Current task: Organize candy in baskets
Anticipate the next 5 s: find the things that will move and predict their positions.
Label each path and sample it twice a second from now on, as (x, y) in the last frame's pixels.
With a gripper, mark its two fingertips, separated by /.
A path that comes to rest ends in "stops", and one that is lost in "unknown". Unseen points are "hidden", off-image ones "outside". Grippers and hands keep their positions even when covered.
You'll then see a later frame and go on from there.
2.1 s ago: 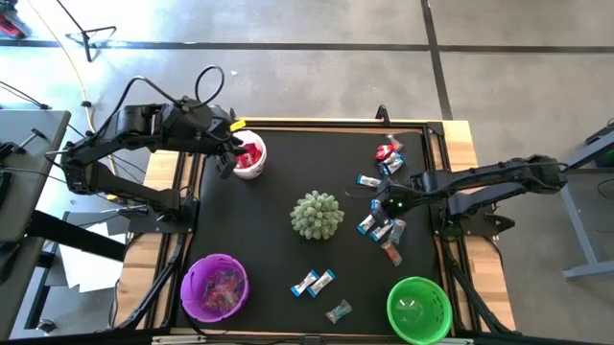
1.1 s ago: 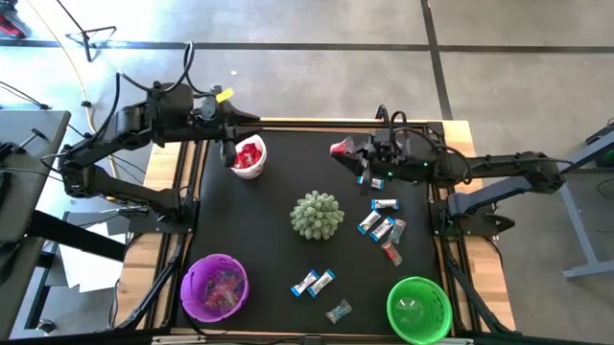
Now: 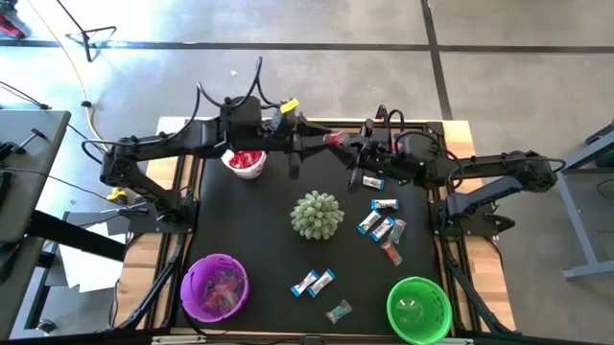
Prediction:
red candy in clear wrapper: (336, 139) (337, 139) (336, 140) (289, 166) (233, 230) (219, 279) (223, 289) stops
left gripper: (332, 130)/(330, 145) (335, 132)/(333, 143) (335, 137)/(335, 141) (288, 162)/(286, 166) (234, 227)/(231, 229) (224, 277)/(218, 279) (236, 249)/(229, 258) (250, 183)/(246, 202) (232, 169)/(237, 184) (228, 161)/(234, 173) (228, 159)/(234, 172)
right gripper: (329, 142)/(328, 146) (328, 143)/(327, 146) (331, 143)/(324, 149) (340, 155)/(332, 164) (349, 177)/(344, 186) (357, 198)/(351, 207) (368, 212)/(363, 223) (383, 222)/(378, 236) (391, 224)/(386, 237) (394, 226)/(390, 237) (395, 229)/(392, 235)

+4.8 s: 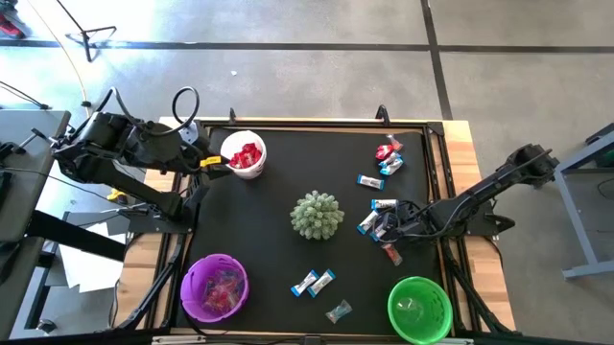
teal candy in clear wrapper: hidden hidden (383, 213) (366, 154) (343, 152) (344, 152) (344, 152) (341, 154) (339, 155) (334, 159) (278, 205)
left gripper: (228, 159)/(234, 172) (228, 159)/(234, 172) (248, 145)/(253, 156) (318, 153)/(319, 167) (339, 157)/(342, 171) (336, 147)/(339, 160) (337, 142)/(340, 154) (342, 145)/(344, 156) (343, 149)/(345, 156) (340, 154)/(341, 159) (282, 200)/(280, 204)
right gripper: (395, 228)/(391, 236) (394, 230)/(392, 234) (382, 213)/(380, 217) (366, 156)/(364, 159) (344, 154)/(342, 157) (345, 154)/(342, 157) (345, 155)/(342, 158) (344, 157)/(341, 160) (343, 157)/(340, 160) (344, 155)/(337, 164) (350, 179)/(342, 191)

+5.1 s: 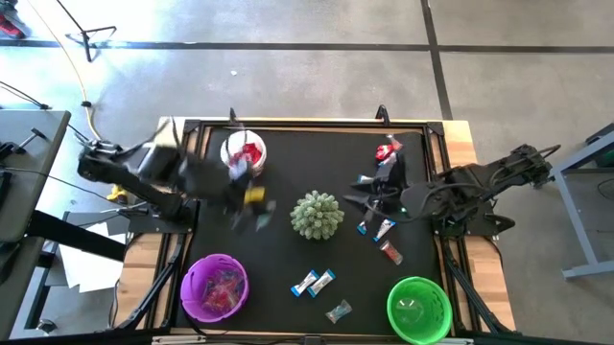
teal candy in clear wrapper: (265, 216) hidden (217, 284) hidden (224, 283) stops
red candy in clear wrapper: (391, 253) (391, 253) (391, 253) (391, 253) hidden hidden hidden hidden (324, 218) (294, 209) (286, 203)
left gripper: (268, 211)/(265, 215) (221, 286)/(217, 287) (218, 277)/(210, 285) (232, 266)/(220, 282) (231, 234)/(228, 250) (236, 214)/(236, 228) (242, 202)/(245, 216) (233, 238)/(228, 251) (232, 205)/(223, 230) (249, 180)/(256, 196) (269, 179)/(273, 198)
right gripper: (351, 185)/(343, 197) (358, 196)/(356, 210) (351, 216)/(351, 231) (363, 236)/(367, 249) (380, 243)/(379, 257) (386, 247)/(384, 257) (388, 250)/(386, 254) (366, 239)/(365, 242) (321, 218)/(320, 221) (291, 212)/(290, 216) (283, 205)/(281, 209)

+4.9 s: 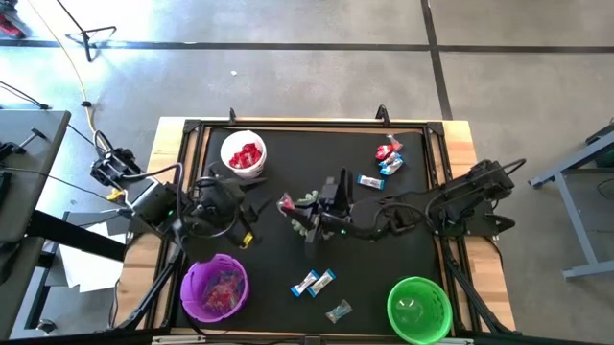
red candy in clear wrapper: (285, 204) (288, 200) (287, 188) (285, 190) (285, 195) (268, 221) (246, 252) (224, 284) (222, 287) stops
left gripper: (268, 178)/(272, 197) (276, 181)/(281, 201) (281, 189)/(286, 208) (283, 184)/(286, 204) (285, 187)/(287, 202) (268, 214)/(268, 225) (247, 246)/(245, 253) (226, 278)/(222, 282) (218, 280)/(212, 289) (213, 278)/(205, 292) (217, 260)/(210, 275)
right gripper: (283, 206)/(281, 210) (284, 202)/(282, 206) (286, 190)/(284, 194) (284, 192)/(282, 196) (285, 197)/(283, 201) (296, 205)/(293, 212) (310, 213)/(306, 223) (324, 221)/(319, 235) (330, 239)/(328, 254) (335, 256)/(335, 273) (333, 269)/(336, 287)

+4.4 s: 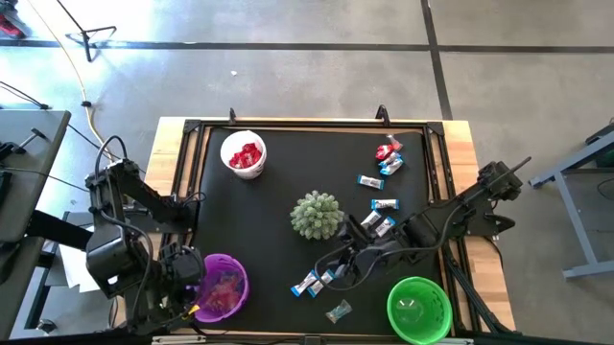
teal candy in clear wrapper: (339, 311) (339, 311) (339, 311) (339, 311) hidden hidden hidden hidden hidden hidden (291, 215)
left gripper: (212, 282)/(204, 295) (216, 264)/(209, 278) (220, 246)/(214, 261) (224, 228)/(219, 244) (221, 216)/(221, 231) (220, 212)/(223, 225) (221, 212)/(224, 225) (223, 204)/(225, 218) (227, 191)/(228, 206) (230, 178)/(231, 195) (240, 177)/(243, 194)
right gripper: (335, 253)/(335, 270) (334, 267)/(335, 285) (332, 280)/(336, 299) (331, 294)/(337, 313) (328, 298)/(336, 315) (329, 303)/(337, 316) (333, 308)/(337, 315) (329, 296)/(331, 301) (320, 274)/(321, 278) (311, 252)/(311, 256) (291, 214)/(290, 218)

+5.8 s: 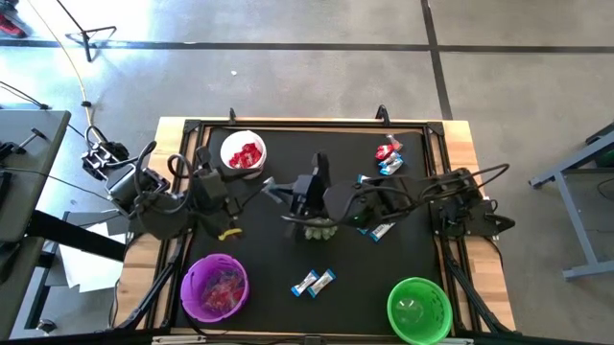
teal candy in clear wrapper: (272, 190) (275, 187) (277, 185) (280, 185) (274, 195) (234, 245) (214, 274) (218, 285) stops
left gripper: (262, 169)/(266, 185) (266, 169)/(269, 185) (271, 171)/(273, 185) (275, 176)/(276, 182) (269, 187)/(269, 191) (234, 237)/(232, 241) (216, 268)/(212, 273) (208, 272)/(204, 286) (206, 274)/(199, 291) (203, 277)/(196, 295) (204, 284)/(194, 301)
right gripper: (270, 187)/(269, 191) (272, 184)/(271, 188) (275, 182)/(273, 186) (279, 180)/(276, 186) (289, 179)/(283, 194) (317, 194)/(313, 210) (338, 208)/(333, 227) (342, 211)/(336, 230) (323, 230)/(321, 251) (298, 253)/(303, 278) (291, 256)/(301, 280)

